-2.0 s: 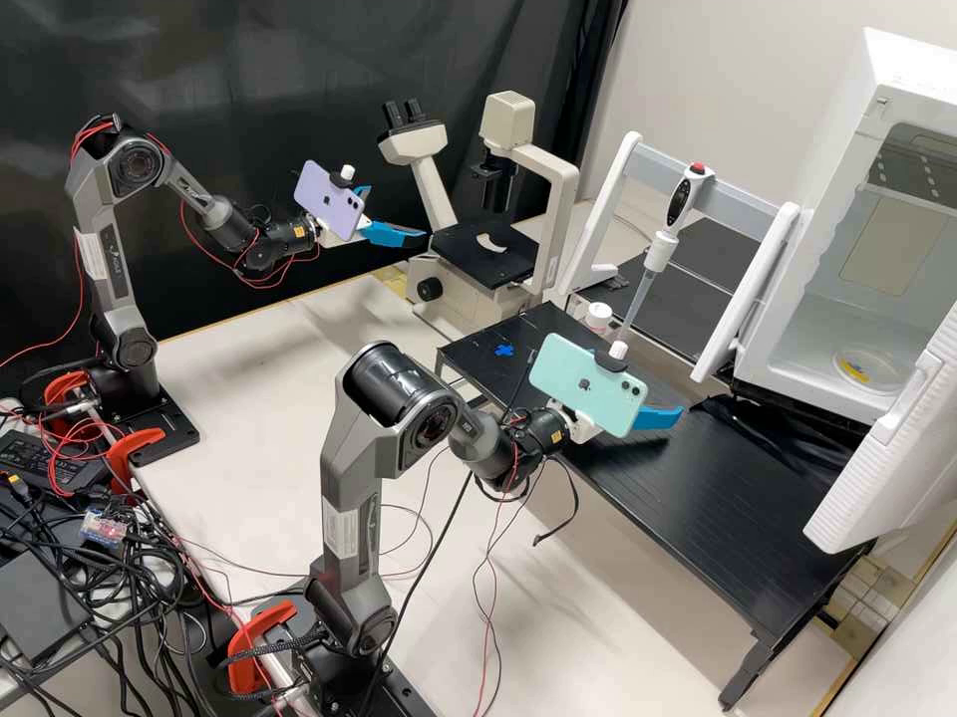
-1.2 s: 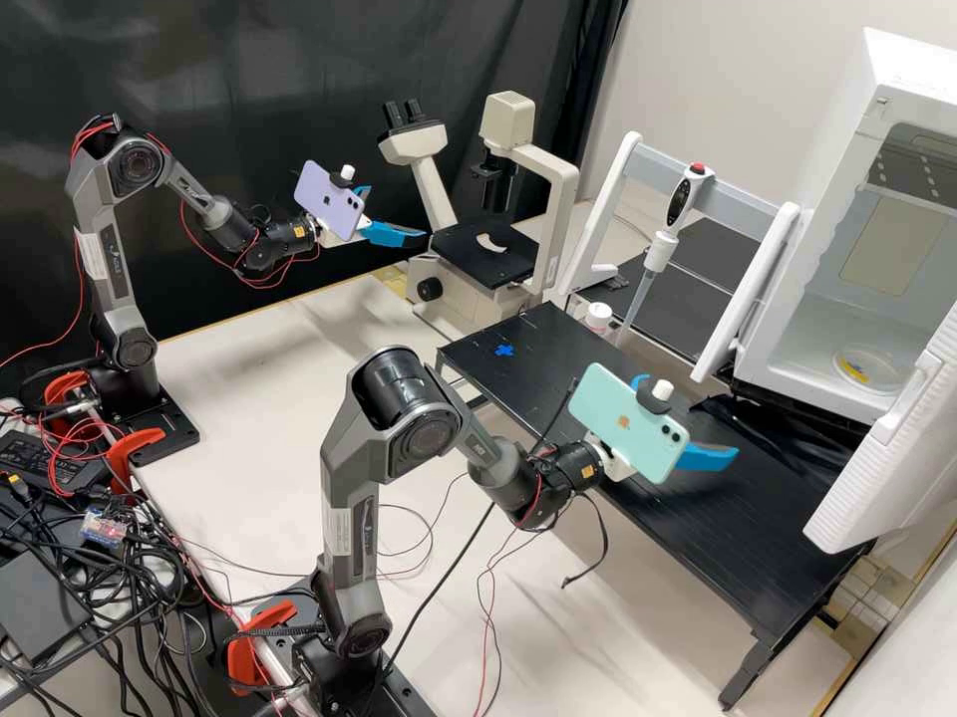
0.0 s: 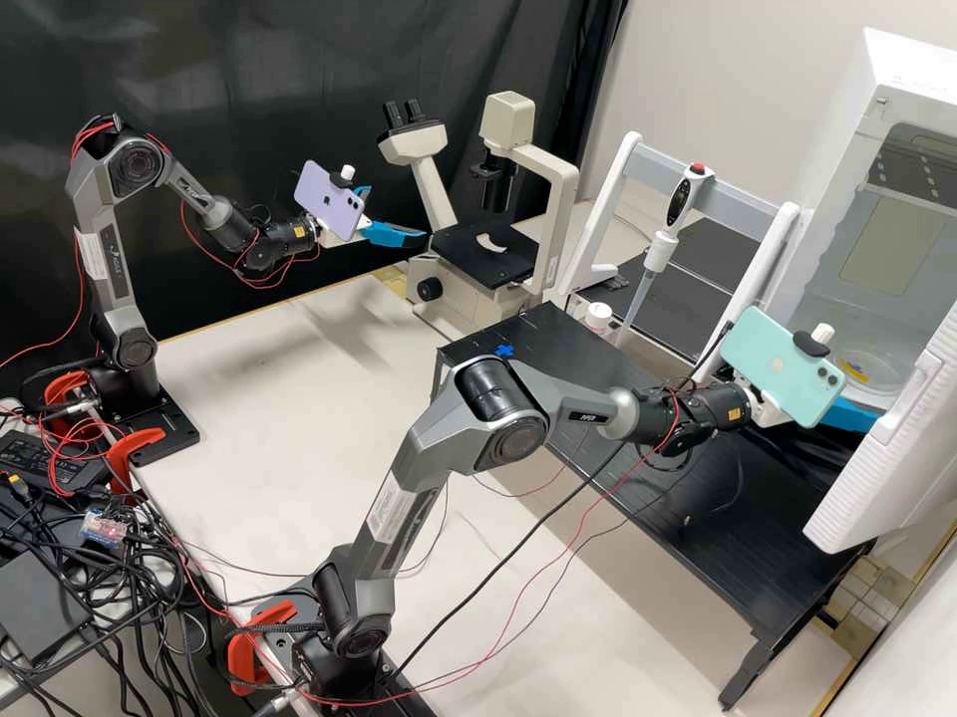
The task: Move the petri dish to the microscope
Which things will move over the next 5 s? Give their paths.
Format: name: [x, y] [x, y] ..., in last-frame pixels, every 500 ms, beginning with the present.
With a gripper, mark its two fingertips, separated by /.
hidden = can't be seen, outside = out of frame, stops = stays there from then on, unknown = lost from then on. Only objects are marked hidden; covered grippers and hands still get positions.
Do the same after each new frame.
robot's right gripper: [892, 416]/[814, 344] [910, 415]/[836, 348] [924, 402]/[847, 338] [926, 408]/[851, 345] [930, 408]/[853, 348] [934, 411]/[855, 349] [937, 406]/[854, 343] [937, 375]/[849, 316] [930, 382]/[843, 322] [913, 396]/[830, 336] [895, 388]/[842, 350]

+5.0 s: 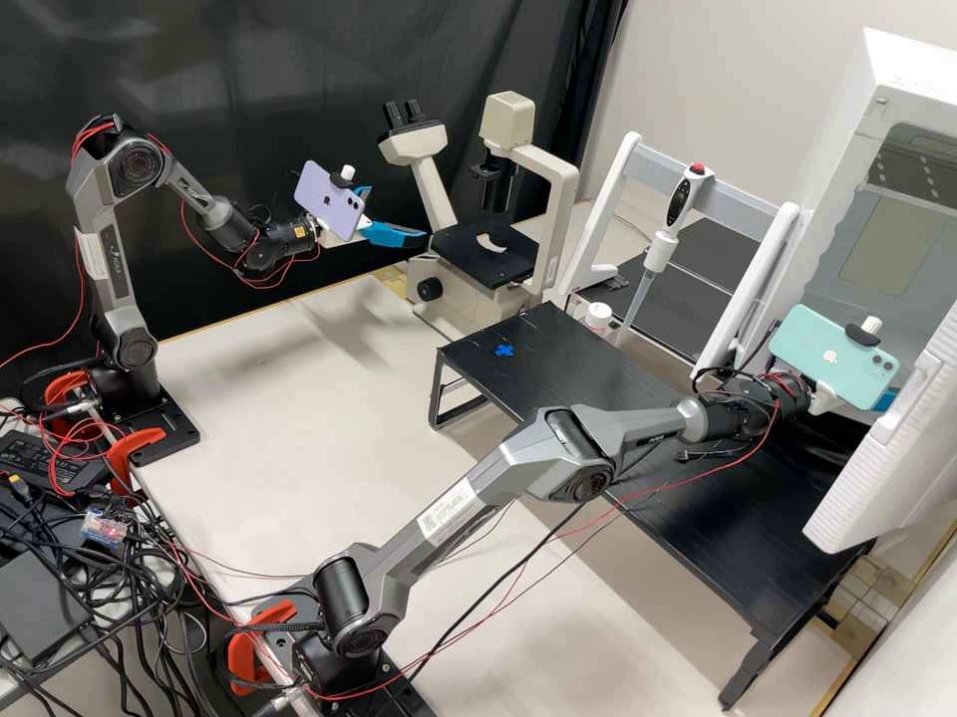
robot's right gripper: [895, 388]/[842, 350] [894, 394]/[841, 355] [896, 397]/[843, 358] [885, 401]/[831, 362] [865, 416]/[808, 375] [807, 434]/[750, 391] [685, 393]/[624, 360] [561, 311]/[497, 300] [489, 263]/[429, 262] [517, 240]/[463, 232] [524, 222]/[475, 205]

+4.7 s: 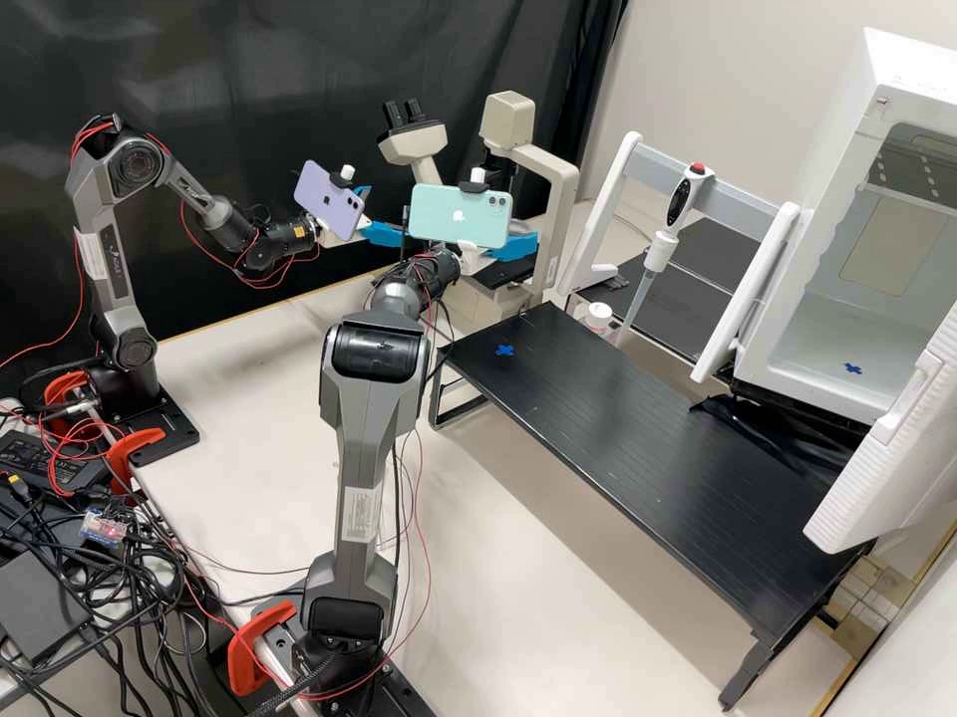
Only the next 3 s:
robot's right gripper: [529, 237]/[478, 227] [517, 238]/[469, 219] [532, 249]/[486, 226] [514, 255]/[467, 237] [518, 247]/[473, 230] [531, 249]/[462, 224] [522, 262]/[453, 239]

